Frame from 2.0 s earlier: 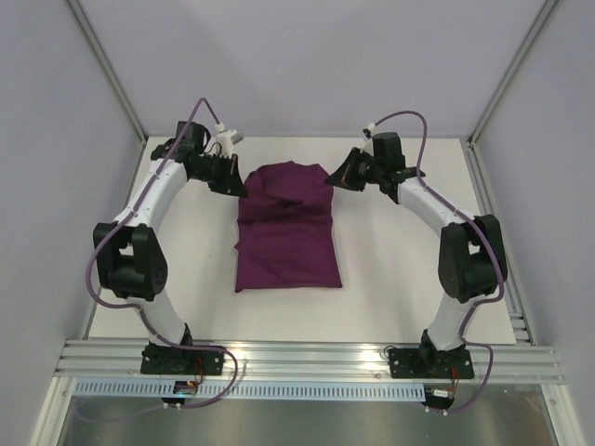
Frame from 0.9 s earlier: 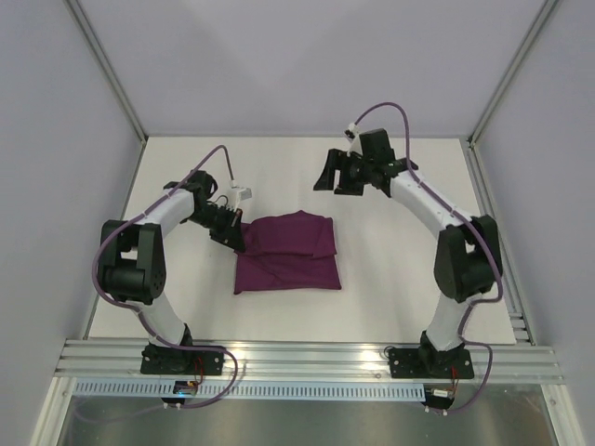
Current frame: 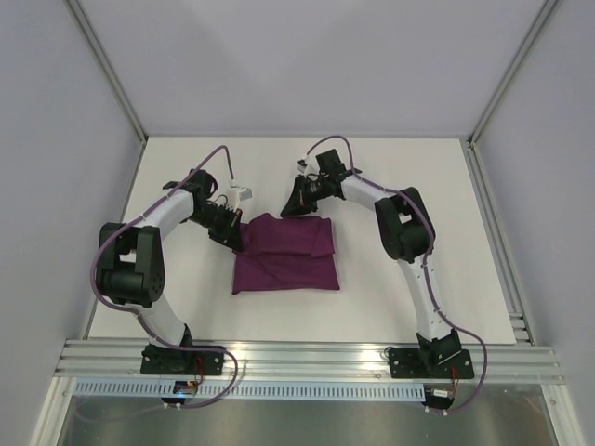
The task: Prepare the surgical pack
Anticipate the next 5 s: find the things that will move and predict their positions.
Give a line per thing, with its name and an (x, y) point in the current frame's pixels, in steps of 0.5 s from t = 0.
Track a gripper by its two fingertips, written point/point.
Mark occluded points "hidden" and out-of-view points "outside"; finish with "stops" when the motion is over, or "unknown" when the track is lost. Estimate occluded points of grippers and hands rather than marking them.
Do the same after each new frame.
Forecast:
purple cloth drape: (285, 254) (285, 250) (285, 256) (285, 265) (285, 266) (285, 266) (285, 252) (285, 239) stops
robot's left gripper: (242, 249)/(242, 249) (242, 249)/(242, 249) (234, 244)/(243, 250) (218, 245)/(229, 252) (221, 246)/(236, 256) (233, 254)/(240, 258) (237, 254)/(237, 254) (221, 228)/(235, 242) (246, 246)/(251, 271) (250, 248)/(255, 270) (250, 255)/(252, 264)
robot's right gripper: (282, 215)/(282, 215) (281, 196)/(281, 196) (278, 236)/(278, 236) (281, 320)/(283, 319) (291, 292)/(311, 281) (326, 253)/(337, 254) (323, 241)/(325, 242) (326, 227)/(342, 230) (315, 265)/(315, 265) (291, 273)/(291, 273) (287, 274)/(287, 274)

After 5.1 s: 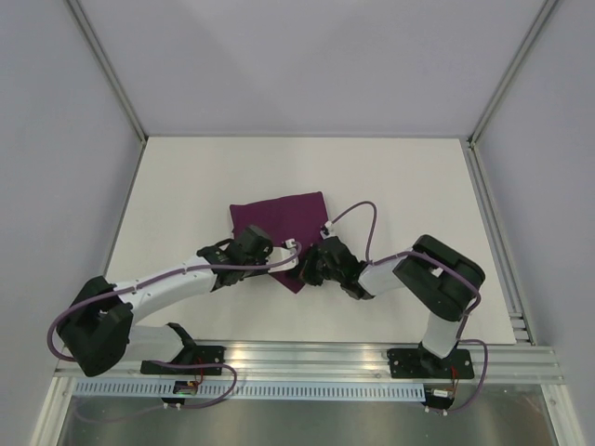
purple cloth drape: (283, 236) (282, 235) (279, 232) (277, 229) (275, 227) (274, 225) (273, 223) (272, 222) (272, 223) (271, 226) (271, 229)
robot's left gripper: (250, 255)/(252, 263) (251, 257)/(251, 257) (251, 253)/(251, 253) (252, 252)/(252, 252) (253, 250)/(253, 250) (254, 251)/(254, 251) (252, 253)/(252, 253) (250, 259)/(250, 259) (248, 252)/(253, 274) (258, 262)/(258, 262) (250, 266)/(250, 266)
robot's right gripper: (286, 273)/(286, 273) (279, 269)/(279, 269) (263, 250)/(263, 250) (262, 239)/(262, 239) (283, 220)/(283, 220) (291, 215)/(291, 215) (299, 212)/(299, 212) (321, 230)/(321, 231) (326, 209)/(341, 216) (318, 222)/(322, 224) (321, 232)/(321, 232)

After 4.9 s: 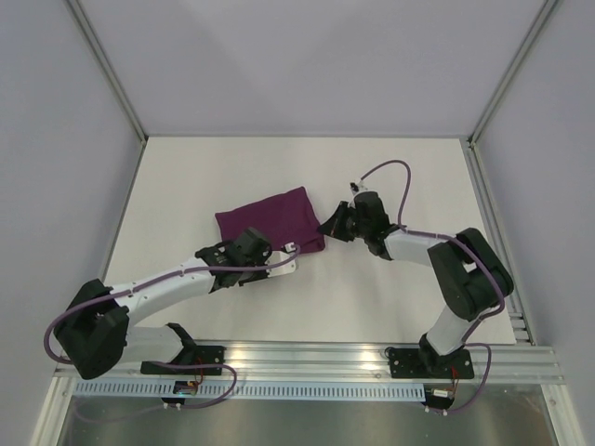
purple cloth drape: (271, 228) (273, 231) (274, 233) (276, 234) (296, 239) (309, 231) (350, 192) (384, 172) (409, 165) (423, 161) (423, 161)
robot's left gripper: (252, 267)/(252, 267) (240, 254)/(246, 273) (218, 237)/(231, 256) (199, 231)/(216, 247) (192, 230)/(210, 246) (191, 233)/(208, 249) (190, 233)/(207, 248) (190, 234)/(207, 249) stops
robot's right gripper: (320, 230)/(320, 230) (320, 237)/(334, 240) (308, 226)/(320, 228) (311, 229)/(312, 229) (336, 238)/(337, 238) (345, 229)/(346, 230) (393, 182)/(393, 183) (422, 174)/(424, 174) (455, 167)/(456, 167) (462, 149)/(480, 158) (465, 161)/(465, 161)

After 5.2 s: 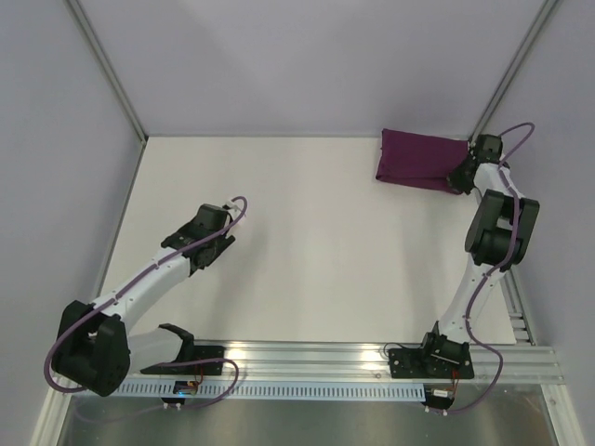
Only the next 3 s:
robot's left gripper: (186, 235)/(203, 250) (186, 236)/(203, 251) (187, 236)/(204, 252) (187, 237)/(204, 252) (187, 237)/(204, 252) (176, 232)/(198, 247) (175, 254)/(203, 273)
robot's right gripper: (450, 185)/(450, 185) (450, 185)/(450, 185) (467, 157)/(467, 157) (458, 172)/(458, 172) (470, 166)/(471, 168) (448, 215)/(471, 235) (423, 243)/(448, 259)

